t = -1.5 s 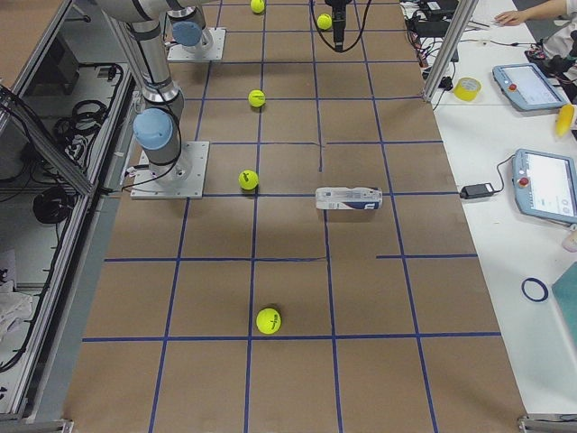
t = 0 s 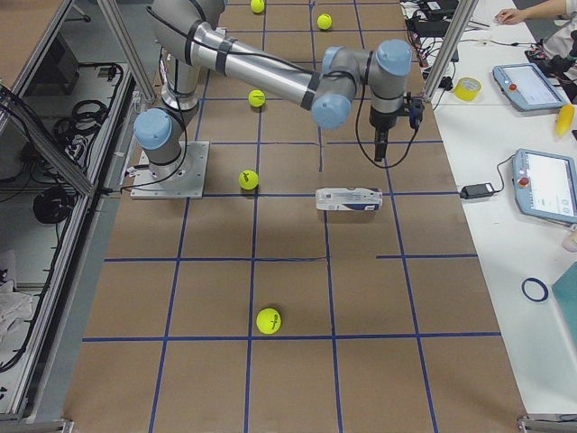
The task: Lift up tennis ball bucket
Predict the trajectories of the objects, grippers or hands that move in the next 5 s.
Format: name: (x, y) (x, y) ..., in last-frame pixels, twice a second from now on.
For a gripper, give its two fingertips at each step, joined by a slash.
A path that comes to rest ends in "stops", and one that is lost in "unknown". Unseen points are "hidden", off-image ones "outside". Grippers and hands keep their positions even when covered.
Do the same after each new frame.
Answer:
white tennis ball can: (349, 198) (349, 198) (349, 198) (349, 198) (349, 198) (348, 198) (348, 197) (348, 193) (347, 190) (345, 141) (337, 108)
robot's right gripper: (379, 139)/(378, 161) (385, 183)/(384, 205) (383, 186)/(380, 207) (377, 189)/(378, 210) (374, 190)/(378, 212) (372, 187)/(377, 208) (371, 188)/(375, 208) (371, 189)/(375, 208) (371, 184)/(375, 201) (371, 133)/(377, 150) (355, 84)/(367, 96)

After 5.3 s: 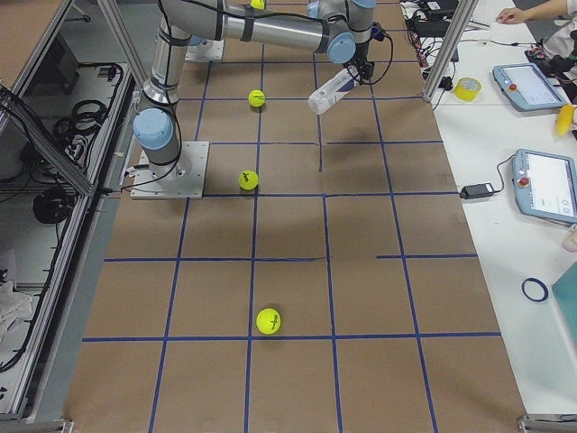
white tennis ball can: (332, 91) (330, 81) (328, 75) (326, 77) stops
robot's left gripper: outside outside outside outside outside outside outside (315, 9)/(319, 9) (317, 33)/(321, 31) (318, 50)/(321, 47) (317, 62)/(320, 58)
robot's right gripper: (345, 72)/(359, 81) (327, 60)/(344, 60) (314, 61)/(330, 58) (311, 65)/(327, 62) (317, 63)/(336, 60) (337, 55)/(360, 58) (338, 49)/(360, 60) (316, 32)/(334, 47) (317, 51)/(333, 68) (311, 58)/(322, 77) (308, 49)/(314, 67)

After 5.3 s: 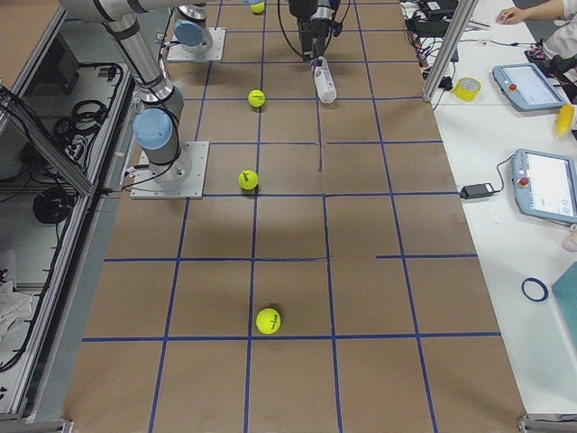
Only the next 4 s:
white tennis ball can: (325, 79) (334, 67) (343, 55) (352, 42) (351, 46) (349, 51) stops
robot's left gripper: (318, 67)/(320, 65) (332, 59)/(334, 58) (358, 28)/(359, 28) (359, 23)/(360, 23) (355, 38)/(355, 39) (352, 43)/(352, 45) (353, 27)/(353, 38) outside outside

